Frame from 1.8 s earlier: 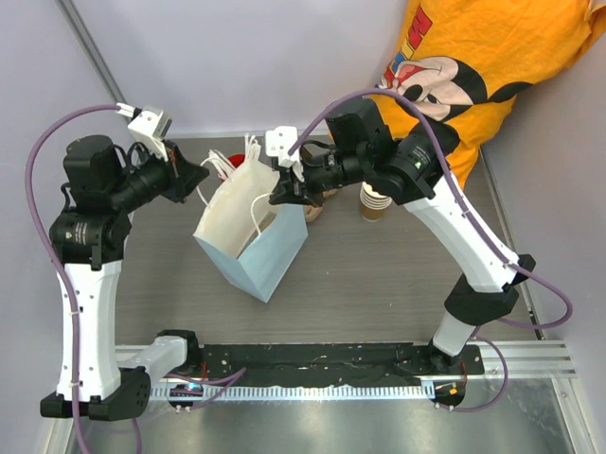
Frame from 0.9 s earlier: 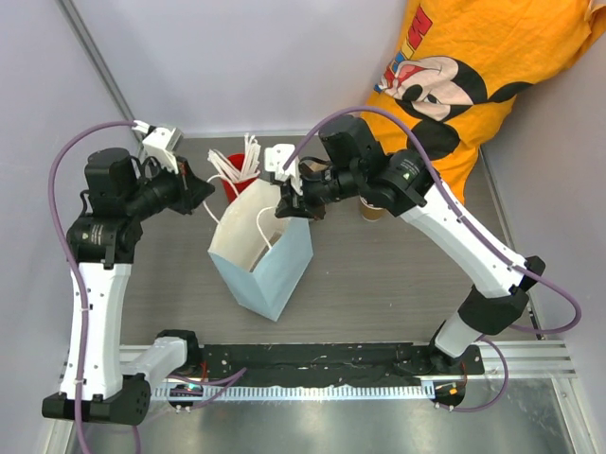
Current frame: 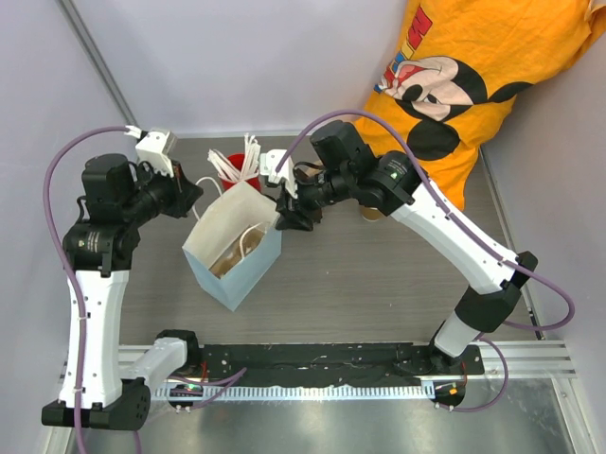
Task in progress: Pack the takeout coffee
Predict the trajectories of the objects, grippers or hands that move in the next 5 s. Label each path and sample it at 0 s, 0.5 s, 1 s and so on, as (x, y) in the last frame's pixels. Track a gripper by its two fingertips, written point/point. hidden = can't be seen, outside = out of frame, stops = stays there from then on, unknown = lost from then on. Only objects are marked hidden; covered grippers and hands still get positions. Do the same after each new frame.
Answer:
light blue paper bag: (233, 245) (226, 247) (209, 249) (192, 248) (180, 244) (165, 234) (150, 211) (142, 203) stops
robot's left gripper: (201, 188)/(201, 188) (179, 195)/(180, 195) (158, 200)/(159, 200) (130, 202)/(133, 202) (106, 193)/(109, 193) (102, 171)/(105, 171) (94, 149)/(100, 148) (85, 154)/(119, 149) (90, 126)/(136, 123) (194, 160)/(226, 180) (236, 198)/(259, 223)
robot's right gripper: (276, 228)/(276, 211) (277, 228)/(279, 195) (280, 205)/(290, 170) (285, 198)/(296, 165) (285, 195)/(298, 162) (285, 194)/(298, 161) (285, 194)/(298, 162) (284, 194)/(297, 162) (287, 184)/(305, 152) (354, 162)/(381, 142) (371, 188)/(381, 177)

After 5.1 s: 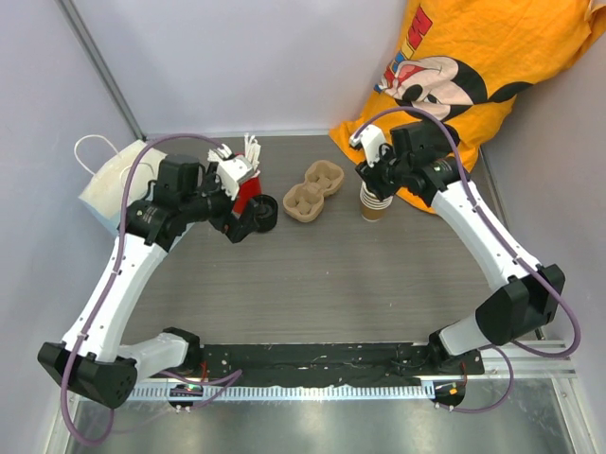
brown paper cup: (378, 190) (378, 190) (378, 190) (378, 190) (378, 189) (379, 188) (380, 180) hidden (343, 239) (345, 254) (347, 268)
robot's left gripper: (235, 200)/(258, 226) (230, 202)/(254, 229) (230, 202)/(254, 229) (229, 202)/(253, 228) (229, 202)/(254, 228) (229, 201)/(253, 227) (229, 201)/(253, 226) (227, 199)/(252, 224) (212, 190)/(241, 215) (190, 187)/(224, 210) (190, 192)/(223, 214)
robot's right gripper: (369, 189)/(379, 178) (361, 197)/(370, 187) (362, 196)/(369, 189) (367, 195)/(370, 191) (368, 193)/(369, 193) (370, 191)/(371, 190) (372, 180)/(372, 180) (361, 168)/(361, 168) (336, 222)/(336, 221) (341, 268)/(341, 268) (339, 271)/(339, 270)

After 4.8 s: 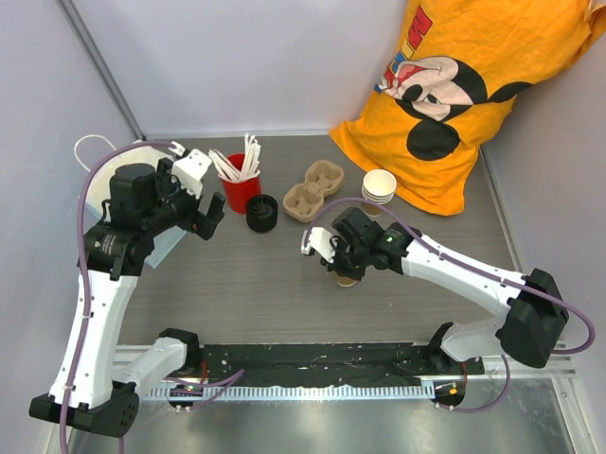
robot's left gripper: (190, 190)/(223, 213) (190, 192)/(223, 214) (190, 192)/(223, 214) (190, 192)/(223, 214) (155, 187)/(194, 196) (154, 183)/(192, 188) (160, 186)/(198, 192) (163, 188)/(199, 194) stops
robot's right gripper: (340, 272)/(340, 272) (337, 270)/(337, 270) (337, 274)/(338, 270) (332, 279)/(334, 259) (291, 244)/(292, 221) (271, 228)/(269, 208) (274, 224)/(269, 207) (271, 228)/(266, 214) (266, 222)/(261, 209) (266, 224)/(262, 213) (265, 221)/(263, 215)

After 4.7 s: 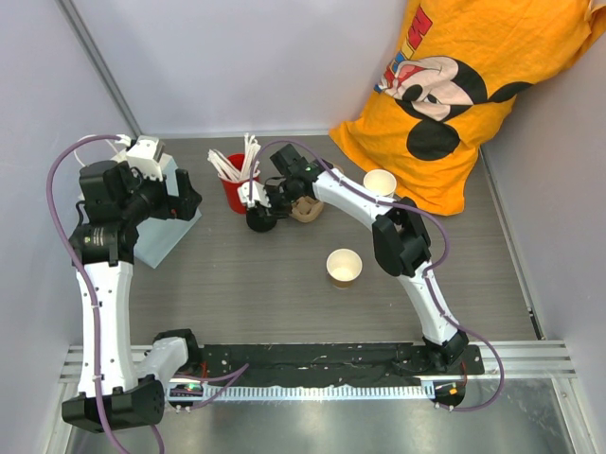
black cup lid: (261, 208) (261, 208) (261, 208) (261, 208) (260, 208) (261, 210) (266, 205) (296, 195) (321, 190) (319, 193) (322, 189)
robot's left gripper: (164, 190)/(200, 195) (164, 190)/(200, 195) (164, 189)/(200, 195) (164, 189)/(200, 195) (164, 189)/(200, 195) (165, 190)/(200, 196) (172, 186)/(207, 199) (213, 176)/(239, 208) (268, 186)/(268, 227) (317, 196)/(309, 232) (325, 189)/(323, 226)
robot's right gripper: (265, 221)/(262, 213) (265, 221)/(263, 216) (263, 221)/(261, 216) (263, 223)/(261, 218) (260, 219)/(260, 217) (262, 224)/(261, 222) (270, 220)/(269, 217) (306, 200)/(306, 198) (322, 202)/(322, 201) (322, 203)/(322, 202) (327, 202)/(327, 201)

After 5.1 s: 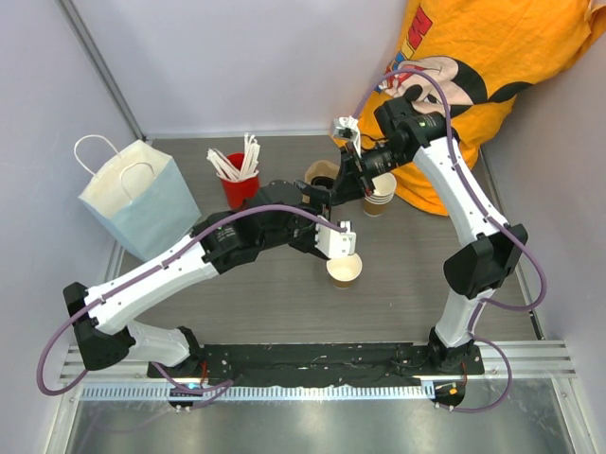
black cup lid: (323, 188) (322, 188) (323, 189) (324, 192) (325, 201) hidden (328, 191) (341, 176) (356, 179) (361, 181) (361, 181)
robot's left gripper: (325, 190)/(322, 227) (326, 188)/(323, 223) (326, 190)/(324, 216) (327, 195)/(326, 211) (326, 207)/(325, 214) (311, 198)/(312, 204) (319, 193)/(323, 198) (342, 176)/(346, 175) (352, 176)/(355, 175) stops
robot's right gripper: (327, 202)/(327, 201) (327, 202)/(327, 200) (328, 203)/(327, 201) (328, 204)/(328, 202) (336, 193)/(334, 182) (373, 177)/(375, 166) (381, 205)/(386, 186) (371, 209)/(377, 190) (353, 214)/(358, 196) (356, 214)/(360, 196) (360, 209)/(364, 191)

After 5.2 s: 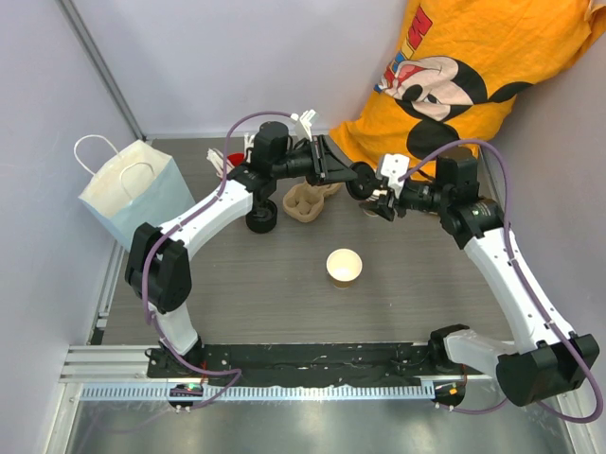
black cup lid: (361, 181) (354, 211) (346, 236) (342, 237) (343, 240) (343, 239) (341, 239) (340, 239) (340, 237) (253, 294) (236, 306)
robot's left gripper: (353, 177)/(356, 175) (354, 176)/(357, 175) (350, 181)/(356, 179) (329, 190)/(347, 191) (286, 170)/(311, 180) (274, 186)/(298, 201) (273, 188)/(297, 203) (271, 191)/(295, 205) (269, 190)/(293, 204) (269, 191)/(293, 205) (246, 190)/(266, 215)
robot's right gripper: (360, 203)/(364, 186) (358, 195)/(363, 181) (368, 190)/(374, 178) (367, 211)/(374, 202) (354, 204)/(361, 197) (347, 225)/(353, 217) (342, 230)/(349, 221) (344, 231)/(346, 229) (344, 230)/(346, 227) (344, 201)/(344, 201) (338, 203)/(342, 195)

